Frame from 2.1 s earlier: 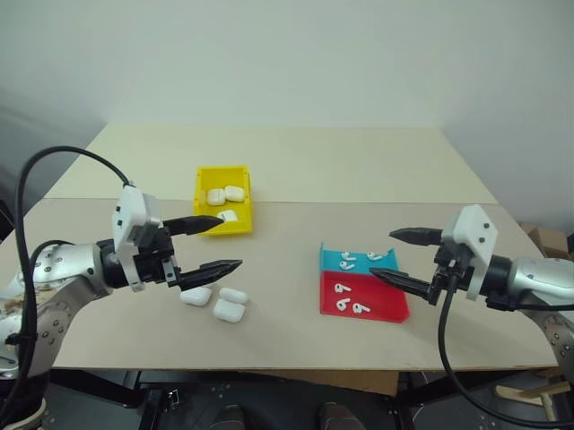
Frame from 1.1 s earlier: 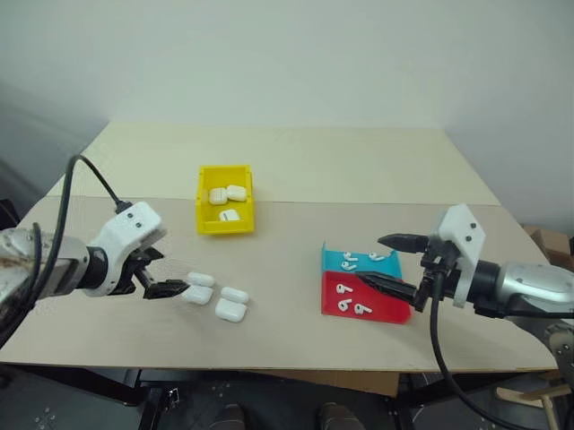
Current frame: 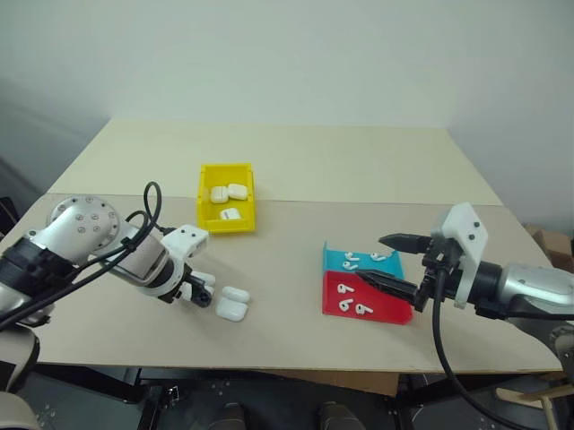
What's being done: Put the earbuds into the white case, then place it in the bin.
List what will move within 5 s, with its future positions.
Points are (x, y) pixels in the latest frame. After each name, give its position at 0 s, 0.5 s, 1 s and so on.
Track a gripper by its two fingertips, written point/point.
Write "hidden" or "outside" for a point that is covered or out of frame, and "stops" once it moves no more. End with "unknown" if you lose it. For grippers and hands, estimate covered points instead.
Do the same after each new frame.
white earbud case: (199, 288) (200, 287) (195, 269) (235, 193) (246, 215) (256, 237) (263, 251) (263, 255) (273, 247) (284, 239) (291, 236)
white earbud: (363, 309) (366, 311) (366, 310) (371, 312) (369, 311) (367, 310) (366, 310) (366, 309) (358, 280) (341, 245) (320, 218)
left gripper: (186, 285)/(207, 302) (190, 288)/(214, 293) (188, 270)/(210, 274) (235, 189)/(258, 202) (255, 207)/(265, 233) (274, 226)/(271, 263) (286, 238)/(276, 282) (286, 242)/(276, 286) (295, 233)/(287, 278) (303, 225)/(298, 270) (306, 222)/(304, 265)
right gripper: (378, 240)/(354, 271) (378, 239)/(354, 270) (380, 235)/(355, 266) (378, 224)/(354, 254) (376, 250)/(359, 276) (374, 276)/(363, 299) (371, 293)/(365, 314) (367, 301)/(361, 316) (359, 276)/(354, 286) (341, 241)/(335, 251) (320, 213)/(313, 225)

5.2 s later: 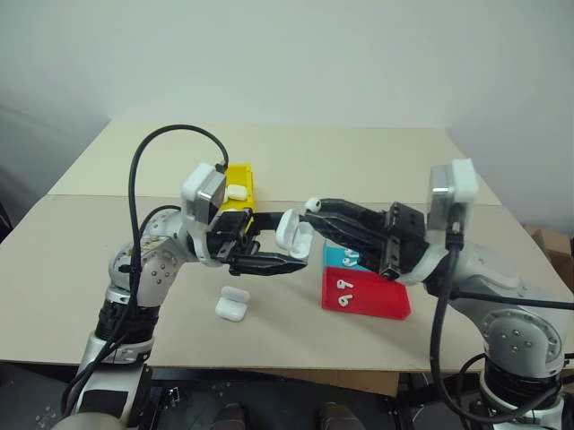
white earbud case: (294, 235) (295, 235) (282, 226) (276, 226) (273, 228) stops
white earbud: (312, 207) (305, 214) (345, 216) (361, 256) (365, 297) (367, 293) (369, 290) (368, 289) (368, 287) (368, 286) (359, 245)
left gripper: (308, 220)/(307, 263) (308, 221)/(309, 264) (300, 214)/(296, 254) (295, 214)/(291, 254) (291, 215)/(289, 255) stops
right gripper: (312, 202)/(304, 215) (306, 209)/(298, 223) (345, 212)/(337, 223) (362, 251)/(357, 262) (366, 292)/(362, 303) (367, 288)/(365, 300) (370, 279)/(368, 305) (369, 278)/(368, 301) (367, 277)/(368, 298) (366, 279)/(367, 293) (359, 241)/(355, 250)

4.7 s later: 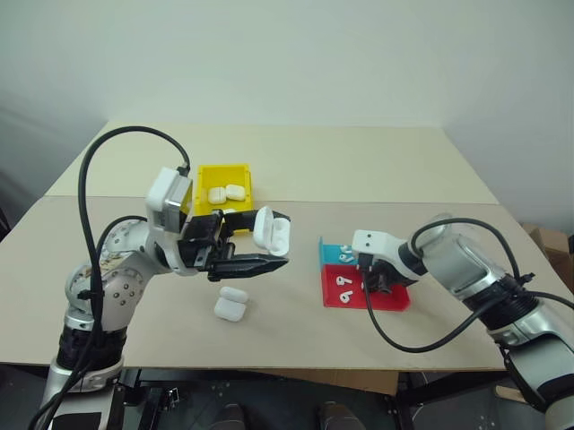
white earbud case: (272, 232) (272, 228) (289, 216) (289, 217) (289, 218) (288, 218) (284, 215) (275, 218) (269, 219) stops
white earbud: (368, 286) (353, 219) (300, 177) (299, 198) (296, 201) (298, 208) (293, 208) (283, 211) (277, 211) stops
white earbud: hidden (376, 249) hidden hidden hidden hidden (370, 247) (370, 247) (366, 247) stops
left gripper: (291, 219)/(289, 261) (291, 215)/(289, 256) (301, 204)/(304, 243) (301, 205)/(304, 245) (301, 206)/(304, 245) (301, 206)/(302, 246) (301, 203)/(300, 242) (292, 205)/(293, 245) (286, 205)/(289, 246) stops
right gripper: (367, 282)/(367, 290) (353, 214)/(347, 223) (300, 171)/(290, 182) (300, 191)/(290, 203) (297, 192)/(287, 205) (317, 195)/(307, 217) (358, 197)/(349, 226) (363, 226)/(364, 245) (365, 239)/(368, 254) stops

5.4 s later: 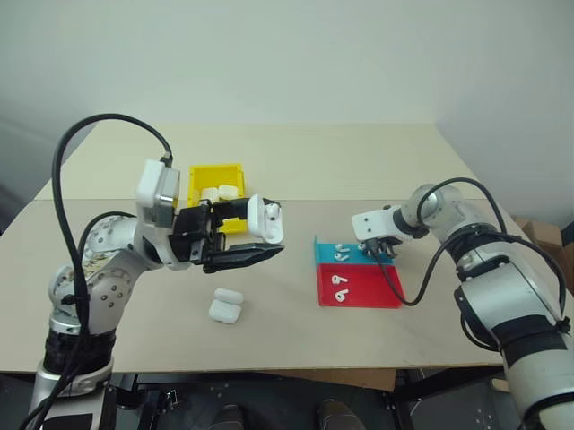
white earbud case: (265, 219) (265, 219) (264, 219) (264, 219) (278, 210) (297, 200) (300, 202) (302, 205) (303, 209) stops
white earbud: (273, 211) (272, 212) (272, 212) (272, 212) (286, 204) (305, 194) (308, 196) (310, 199) (311, 203) hidden hidden
white earbud: (365, 247) (364, 249) (364, 250) (365, 247) (348, 214) (326, 175) (324, 182) (328, 193) (332, 205) (321, 202) (304, 197)
left gripper: (281, 205)/(285, 247) (281, 207)/(284, 248) (281, 207)/(283, 248) (281, 206)/(283, 247) (295, 199)/(296, 238) (313, 189)/(312, 227) (316, 191)/(315, 228) (317, 195)/(315, 231) (318, 198)/(316, 235) (320, 199)/(320, 237) (318, 200)/(321, 237)
right gripper: (364, 242)/(368, 254) (364, 243)/(367, 254) (364, 244)/(367, 254) (363, 242)/(363, 251) (347, 209)/(344, 216) (328, 169)/(322, 173) (326, 175)/(319, 181) (330, 186)/(323, 194) (335, 198)/(327, 206) (325, 195)/(317, 204) (307, 192)/(299, 199)

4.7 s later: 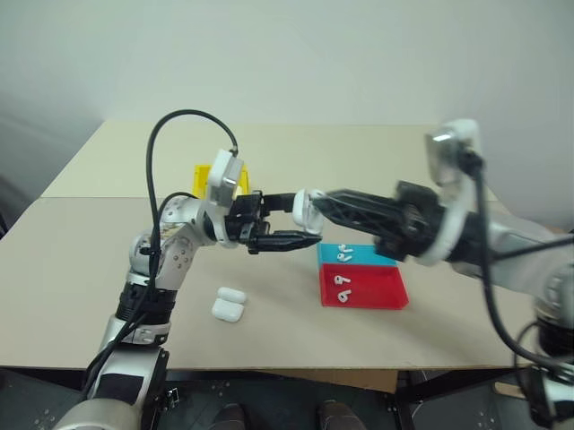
white earbud case: (308, 211) (303, 211) (301, 212) (299, 213) (298, 212) (299, 212) (300, 211) (301, 212) (305, 216) (324, 235) (321, 228)
white earbud: hidden hidden hidden hidden (305, 204) (305, 204) (307, 204) (307, 205) (311, 210) (329, 229) hidden
white earbud: (316, 199) (297, 196) (303, 197) (303, 202) (303, 208) (302, 211) (301, 213) (307, 216) (312, 224) (331, 244) hidden
left gripper: (320, 200)/(322, 237) (317, 200)/(320, 236) (314, 202)/(317, 240) (312, 201)/(314, 238) (310, 201)/(313, 237) (311, 201)/(314, 237) (313, 201)/(315, 236) (313, 201)/(315, 236) (318, 206)/(319, 240) (334, 223)/(337, 257) (326, 215)/(333, 247)
right gripper: (319, 193)/(311, 202) (300, 191)/(291, 198) (306, 190)/(298, 198) (307, 195)/(299, 204) (306, 201)/(298, 211) (305, 204)/(297, 214) (304, 208)/(294, 219) (306, 208)/(294, 229) (319, 212)/(308, 227) (323, 203)/(321, 206) (318, 201)/(315, 204)

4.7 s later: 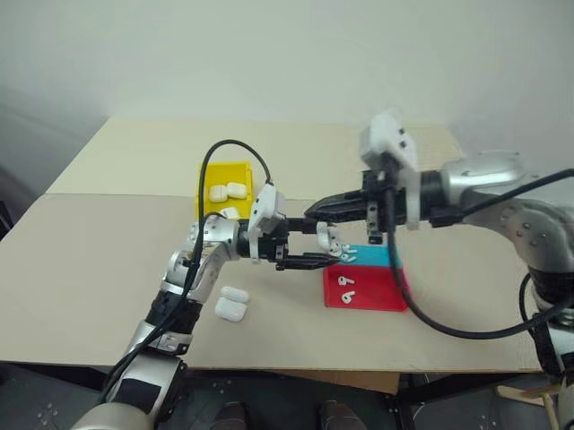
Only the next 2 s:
white earbud case: (329, 238) (316, 220) (271, 177) (242, 177) (237, 189)
left gripper: (337, 226)/(341, 260) (318, 207)/(329, 239) (259, 171)/(286, 186) (226, 168)/(261, 171) (213, 179)/(256, 178)
right gripper: (307, 211)/(304, 214) (325, 194)/(322, 198) (346, 208)/(343, 211) (350, 214)/(347, 218) (350, 214)/(347, 218)

